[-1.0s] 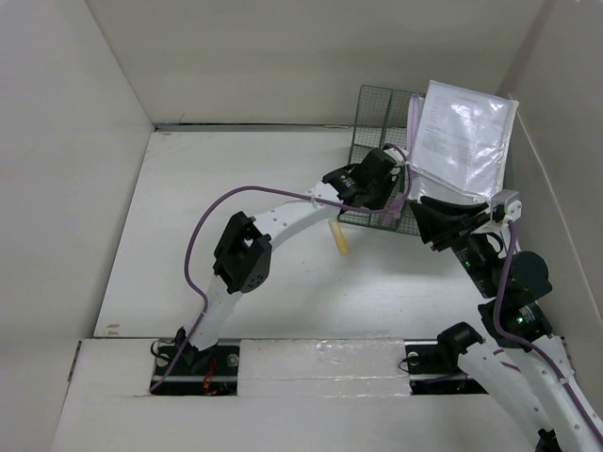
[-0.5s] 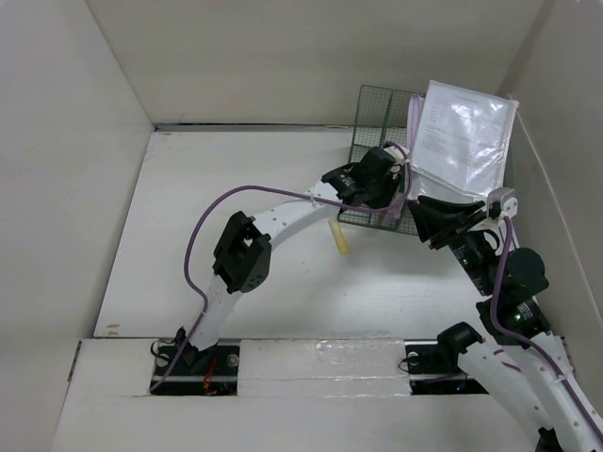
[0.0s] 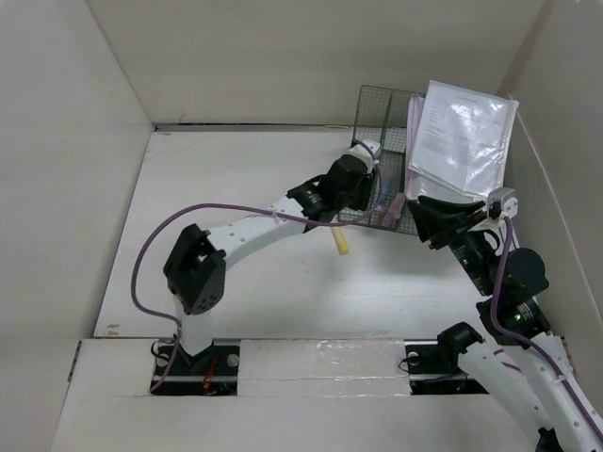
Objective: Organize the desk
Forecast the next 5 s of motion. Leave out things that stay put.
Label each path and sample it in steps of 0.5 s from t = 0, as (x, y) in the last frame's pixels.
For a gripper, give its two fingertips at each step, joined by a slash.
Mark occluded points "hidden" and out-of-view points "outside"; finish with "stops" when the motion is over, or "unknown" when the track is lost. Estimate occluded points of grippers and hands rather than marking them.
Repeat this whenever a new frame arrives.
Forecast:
yellow highlighter: (338, 236) (338, 236) (338, 236) (338, 236) hidden hidden (372, 192) (392, 182) hidden hidden (392, 194)
robot's left gripper: (364, 190)/(371, 193) (335, 217)/(339, 218) (338, 234)/(348, 235) (334, 236)/(344, 237) (332, 237)/(337, 237) (321, 241)/(326, 242) (367, 202)/(373, 204) (388, 189)/(394, 191) (397, 177)/(403, 179) (396, 171)/(401, 172) (391, 175)/(400, 177)

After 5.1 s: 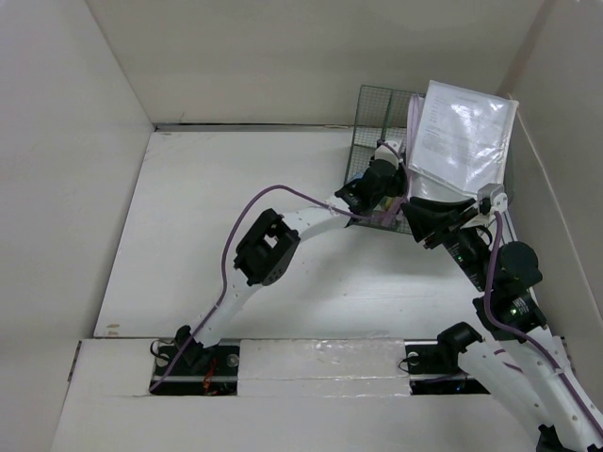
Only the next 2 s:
robot's left gripper: (391, 175)/(403, 178) (374, 181)/(392, 185) (343, 171)/(364, 176) (272, 192)/(295, 192) (220, 205)/(239, 203)
robot's right gripper: (402, 201)/(409, 197) (406, 201)/(413, 197) (403, 208)/(426, 195) (405, 210)/(433, 195) (426, 217)/(454, 198)

